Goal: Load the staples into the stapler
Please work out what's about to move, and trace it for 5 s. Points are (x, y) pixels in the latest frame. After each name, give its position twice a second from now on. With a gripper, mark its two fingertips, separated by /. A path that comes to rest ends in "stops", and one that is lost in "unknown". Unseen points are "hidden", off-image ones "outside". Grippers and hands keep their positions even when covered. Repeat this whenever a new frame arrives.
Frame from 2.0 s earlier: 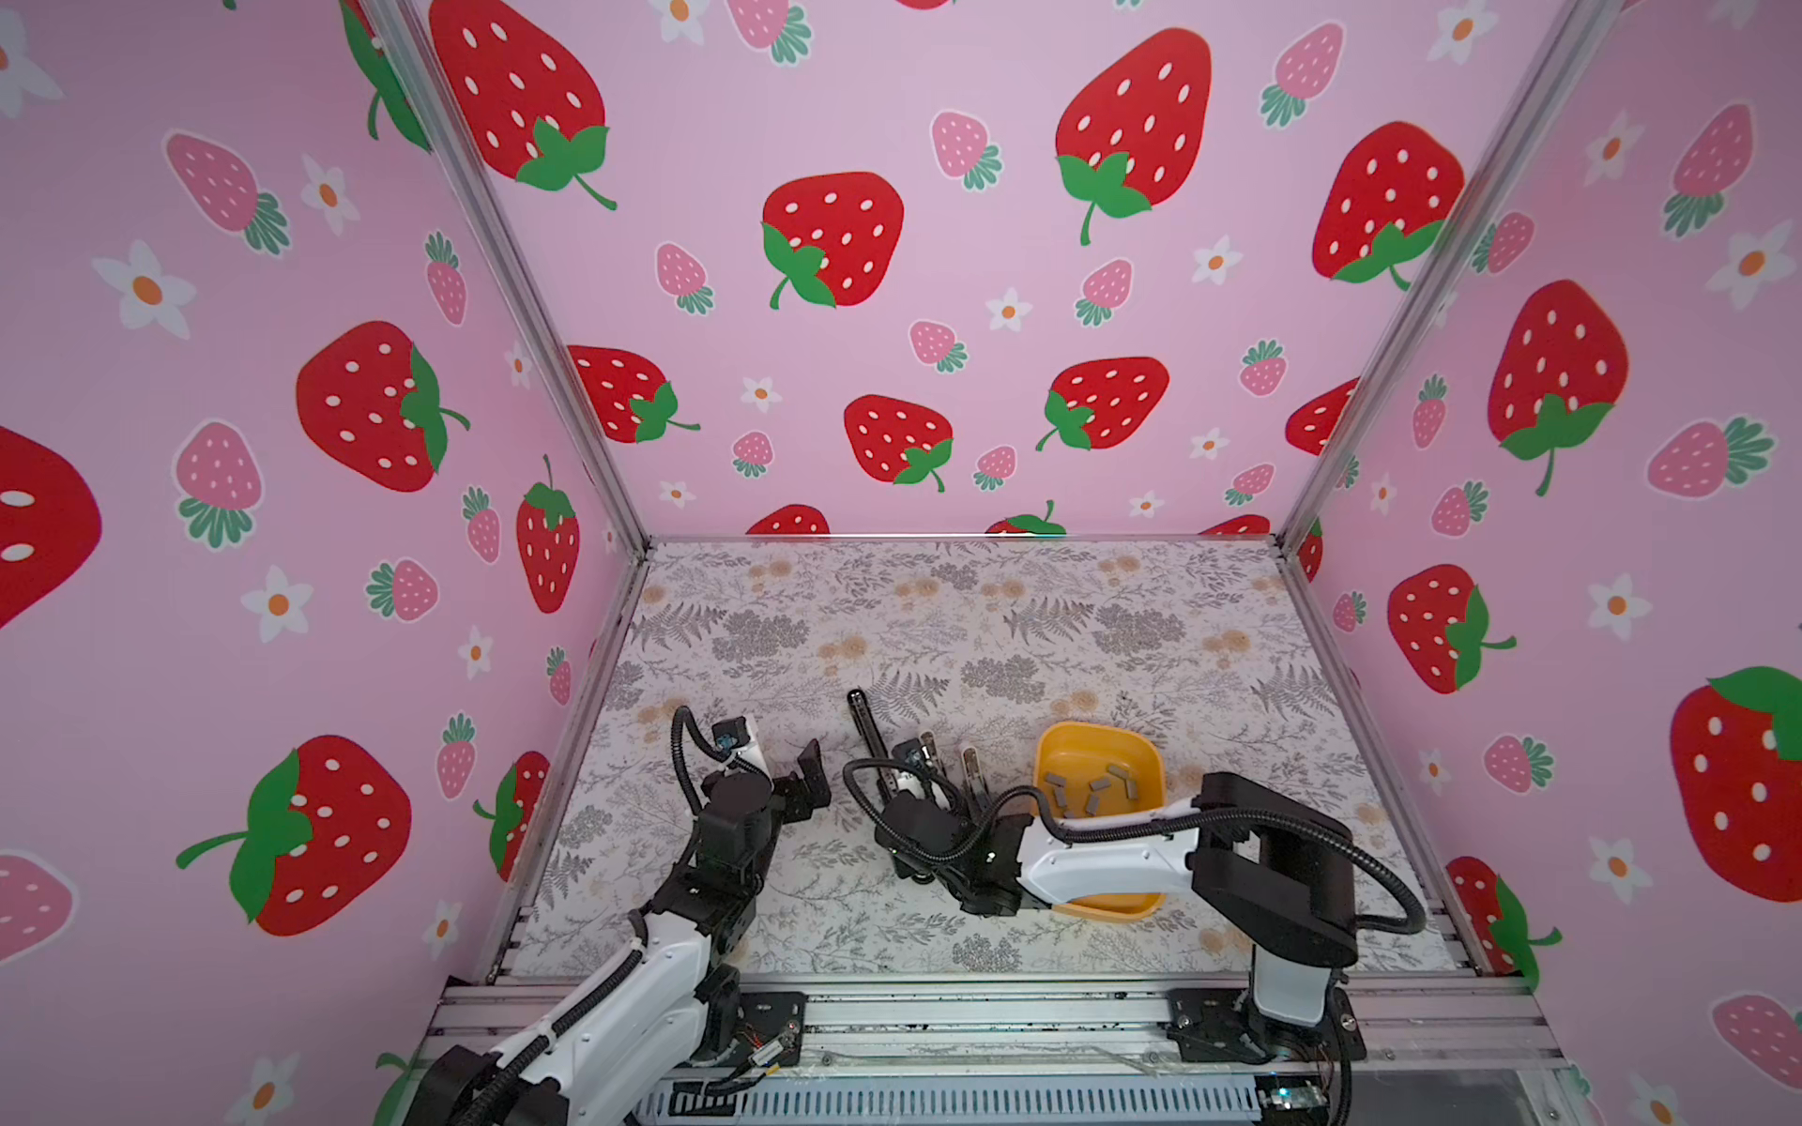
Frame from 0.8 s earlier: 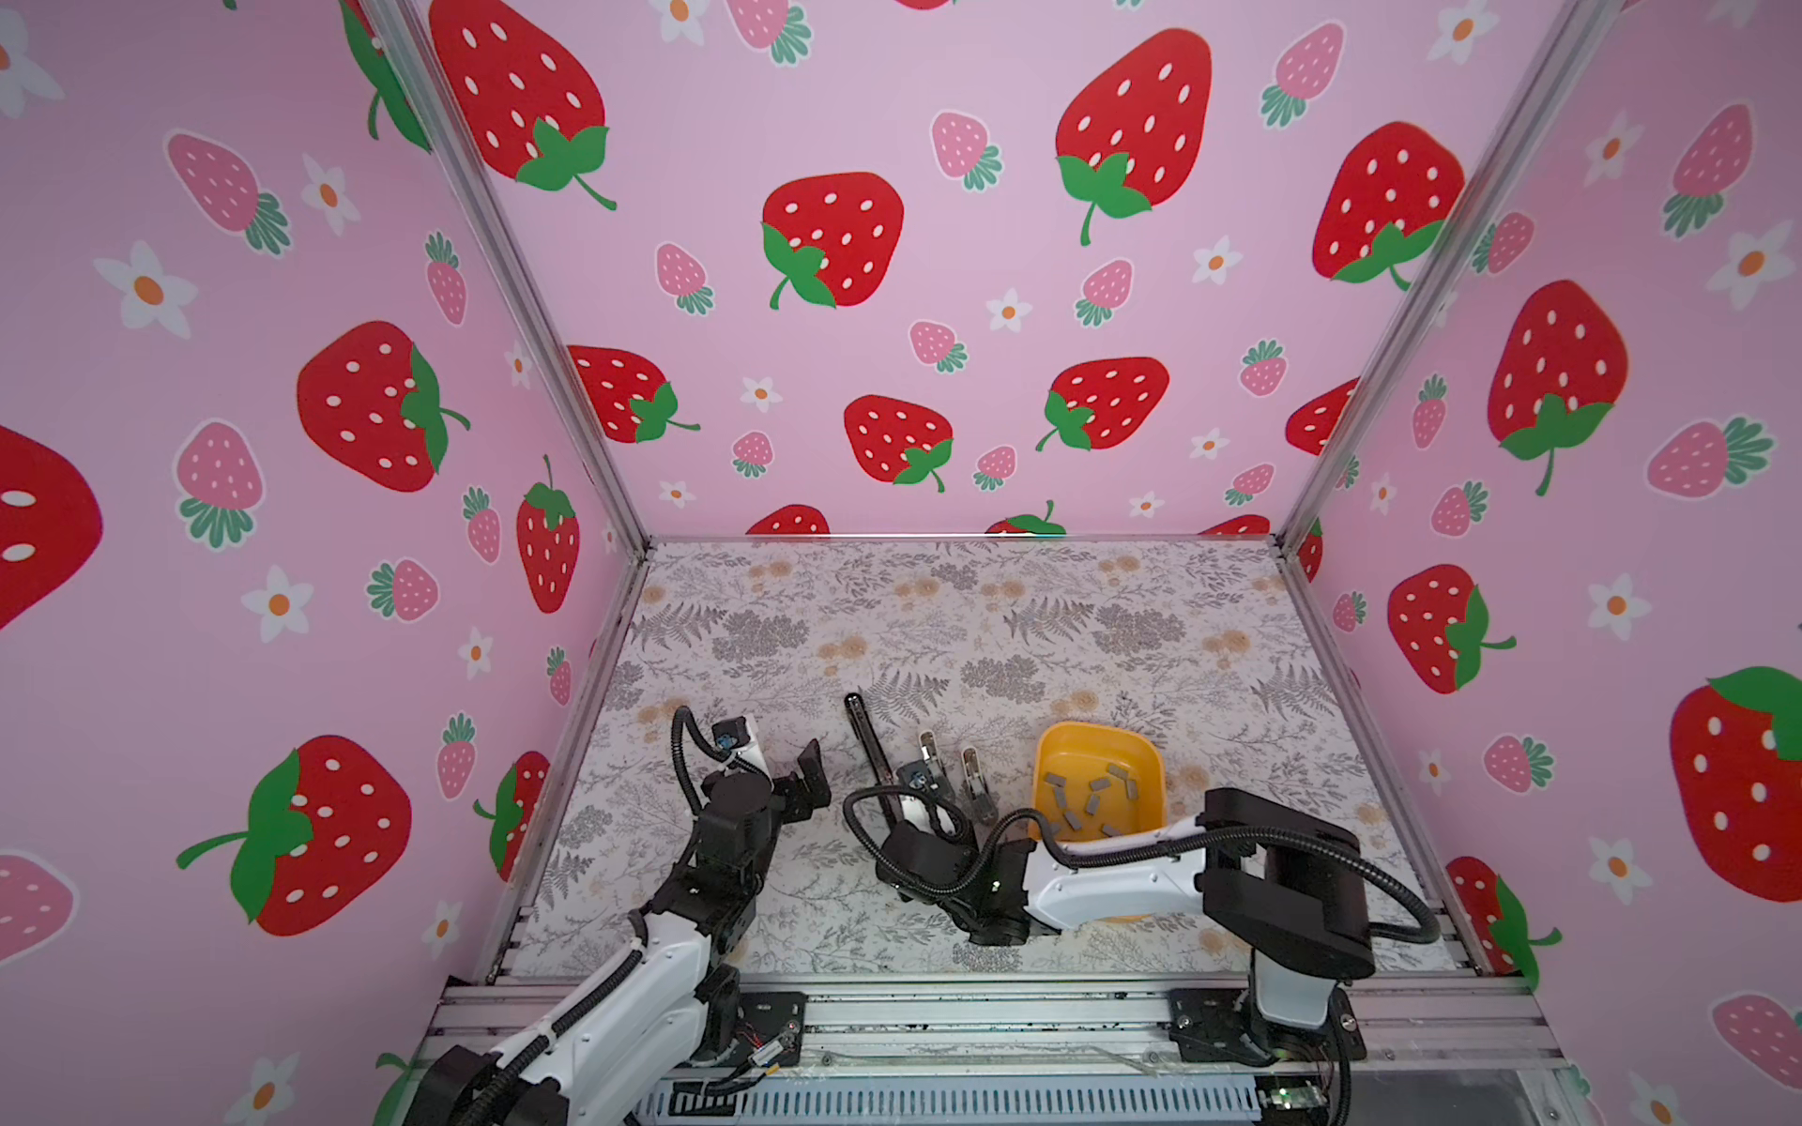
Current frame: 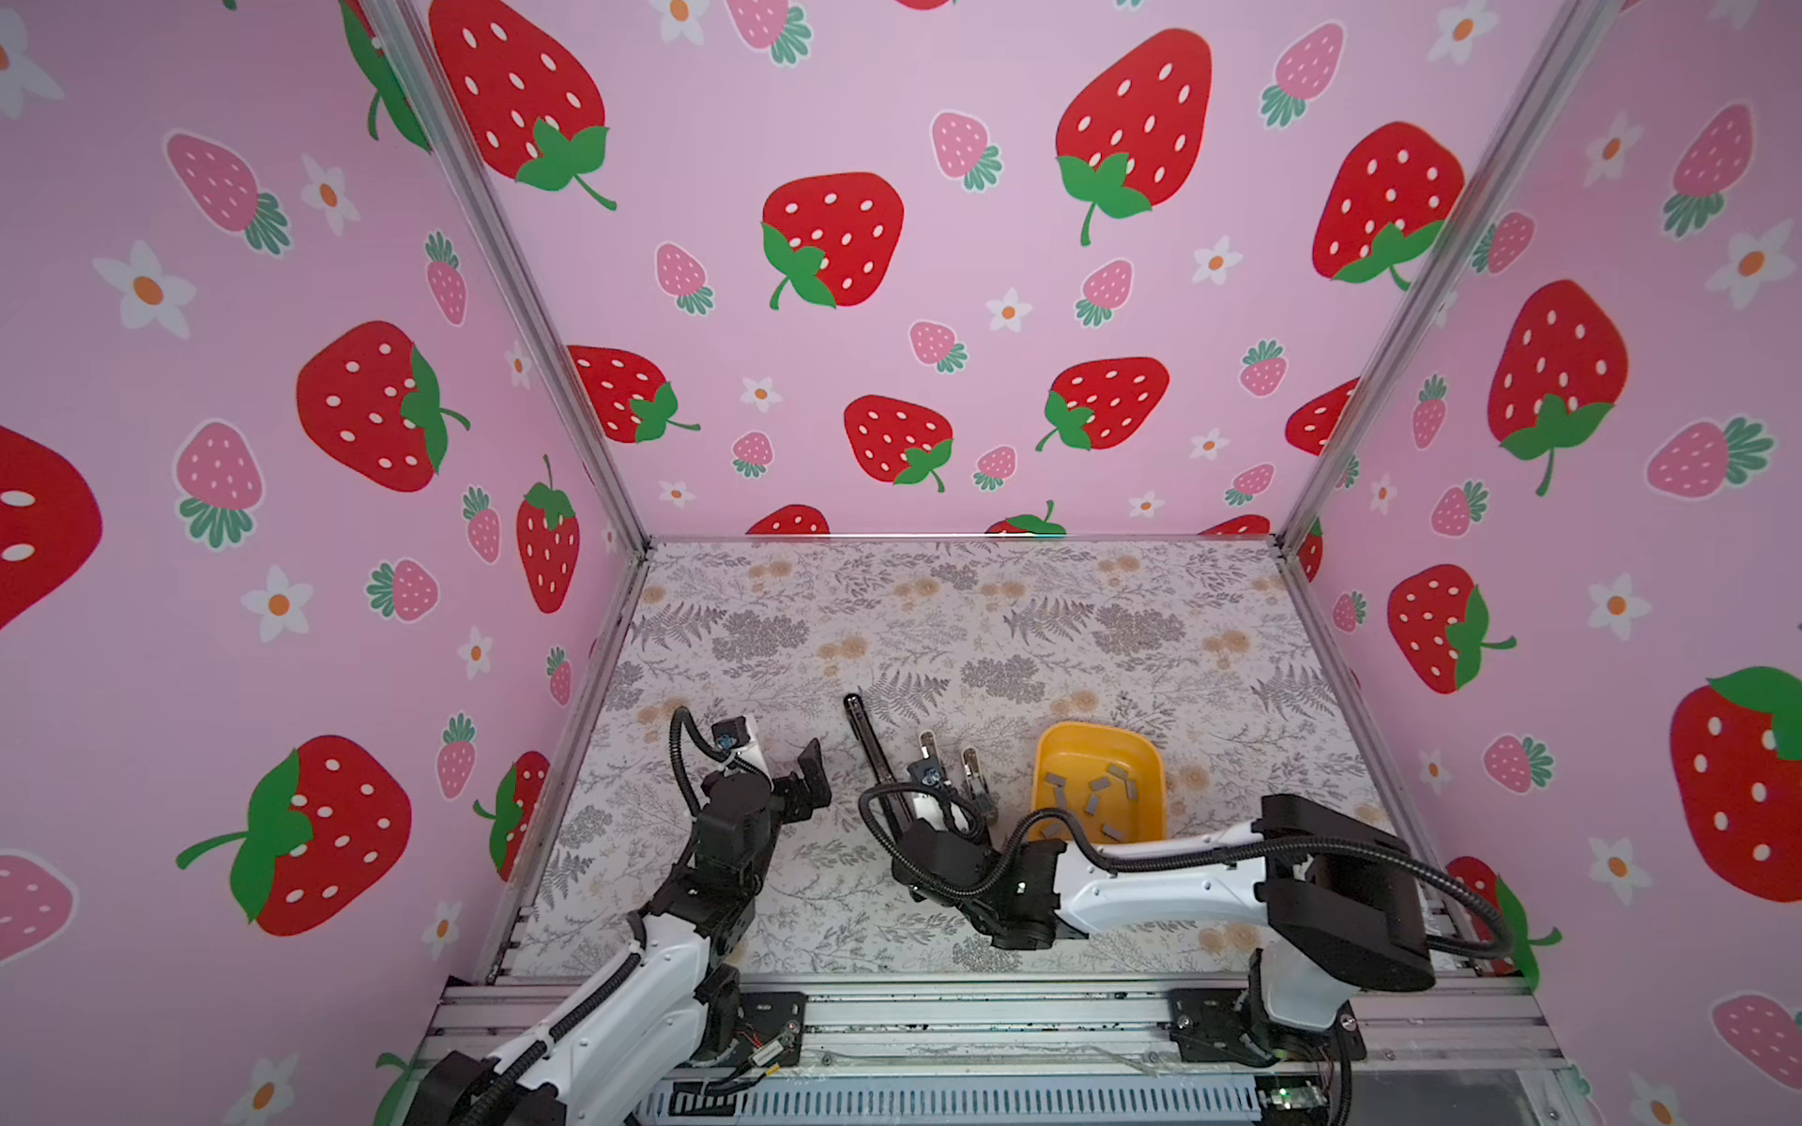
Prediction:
right gripper: (909, 890)/(924, 878) (997, 847)/(1014, 839) (1070, 816)/(1090, 811) (1075, 820)/(1095, 814) (1078, 821)/(1097, 815) (1074, 813)/(1091, 807) (1069, 807)/(1086, 801) (1065, 805)/(1081, 799) (1063, 804)/(1076, 798) stops

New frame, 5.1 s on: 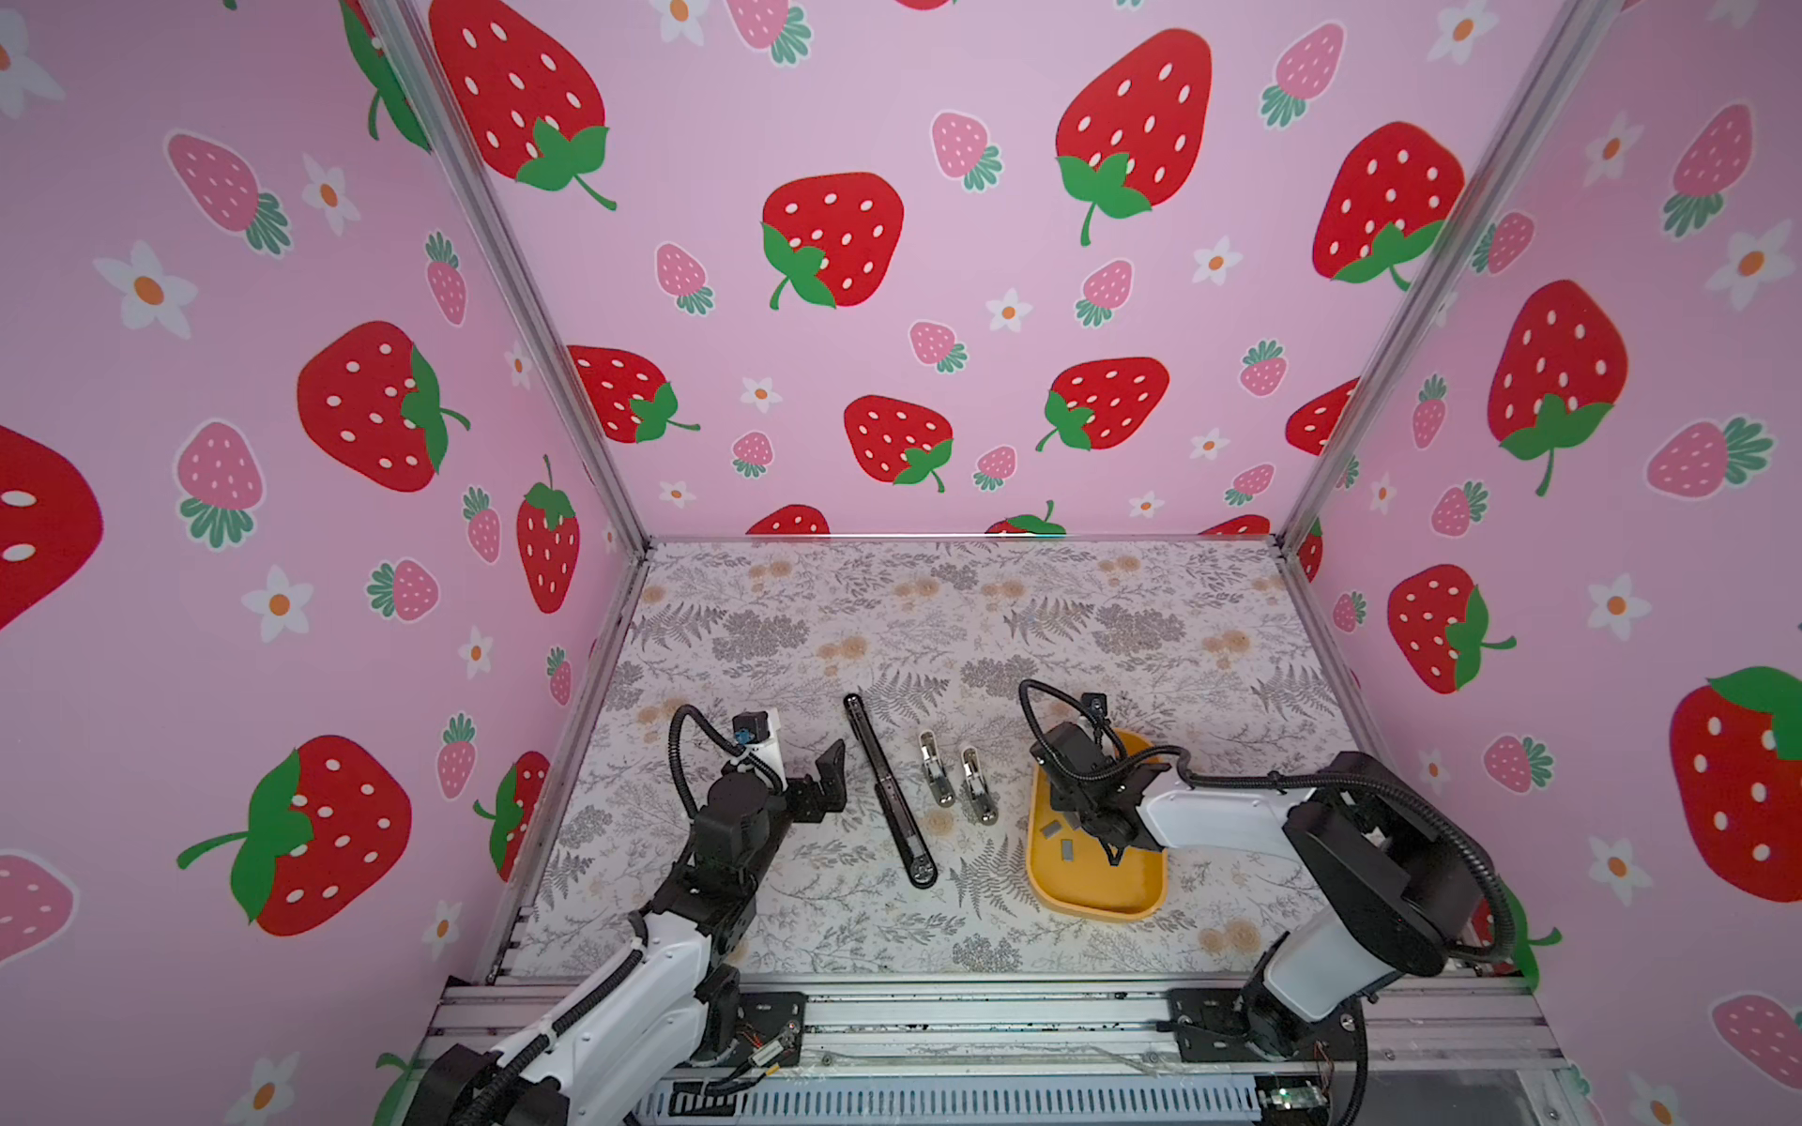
right gripper: (1059, 799)/(1067, 794) (1059, 802)/(1067, 797) (1039, 830)/(1048, 825) (1008, 838)/(1016, 833) (977, 847)/(985, 841) (951, 851)/(960, 845) (949, 838)/(958, 833) (945, 836)/(953, 830) (940, 834)/(948, 829) stops

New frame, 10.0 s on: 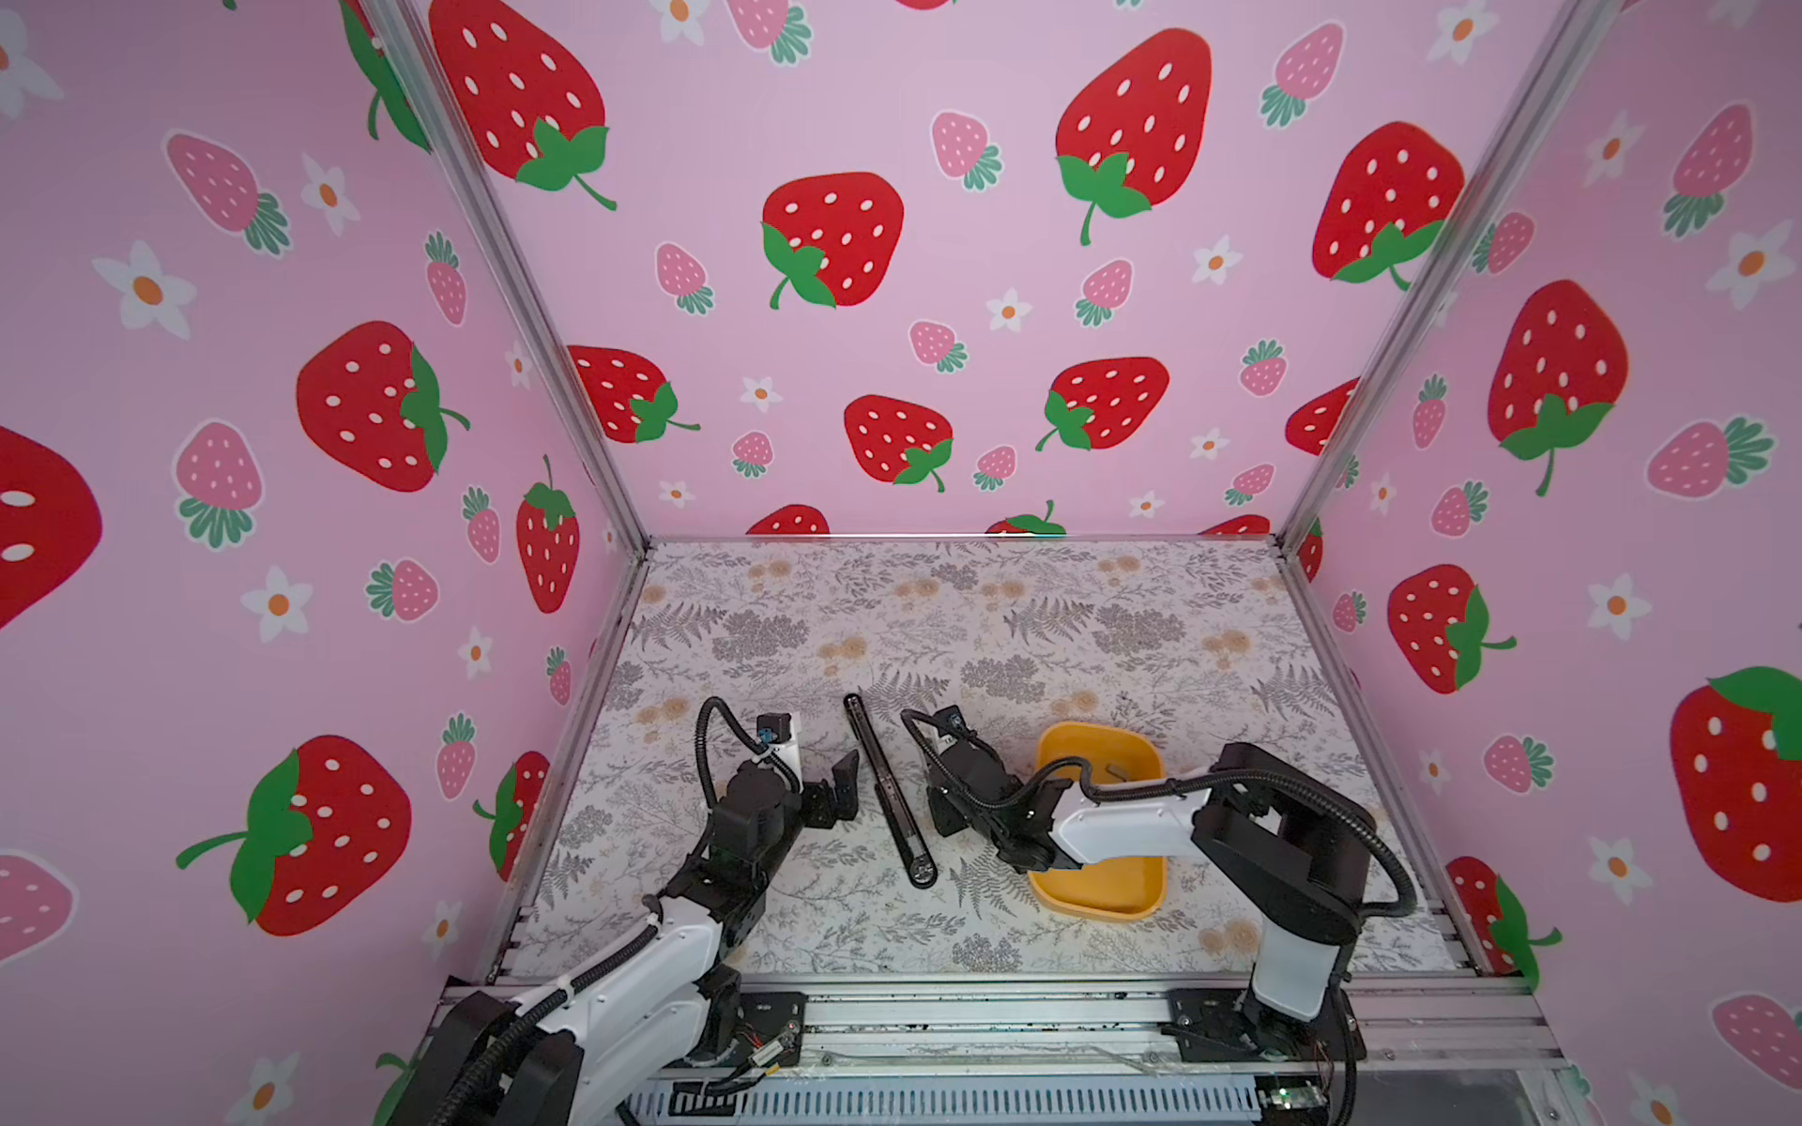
right gripper: (938, 822)/(946, 816) (957, 814)/(969, 808) (1059, 822)/(1076, 816) (1062, 825)/(1079, 819) (1066, 828)/(1083, 822) (1070, 830)/(1087, 825) (1077, 835)/(1094, 830) (1072, 833)/(1087, 828) (1064, 830)/(1078, 825) stops

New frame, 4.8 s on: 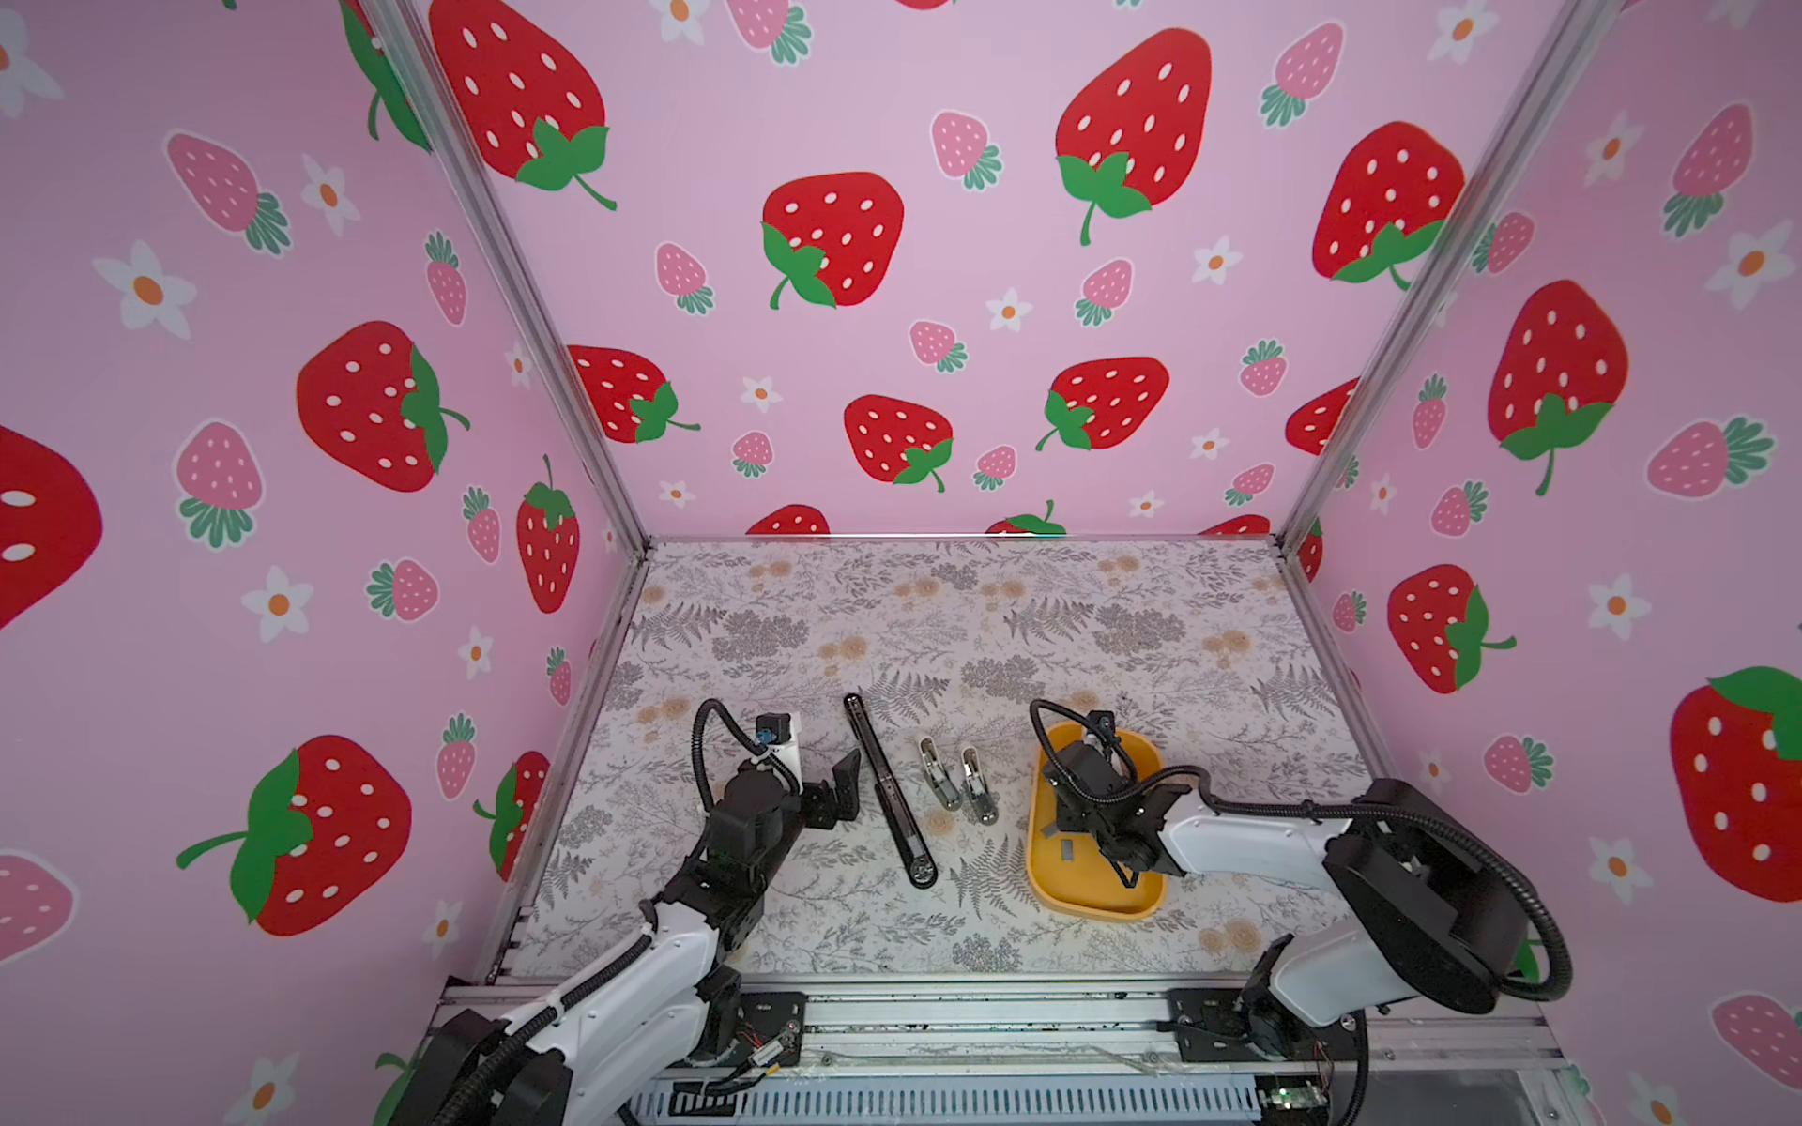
yellow tray: (1095, 819) (1095, 819) (1095, 819) (1095, 819) (1095, 819) (1101, 822) (1127, 834) stops
right gripper: (1062, 825)/(1070, 819) (1067, 814)/(1076, 808) (1039, 826)/(1047, 820) (1011, 838)/(1019, 832) (983, 850)/(991, 844) (1014, 856)/(1022, 850) (1035, 858)/(1043, 852) (1001, 845)/(1009, 839) (982, 842)/(990, 836) stops

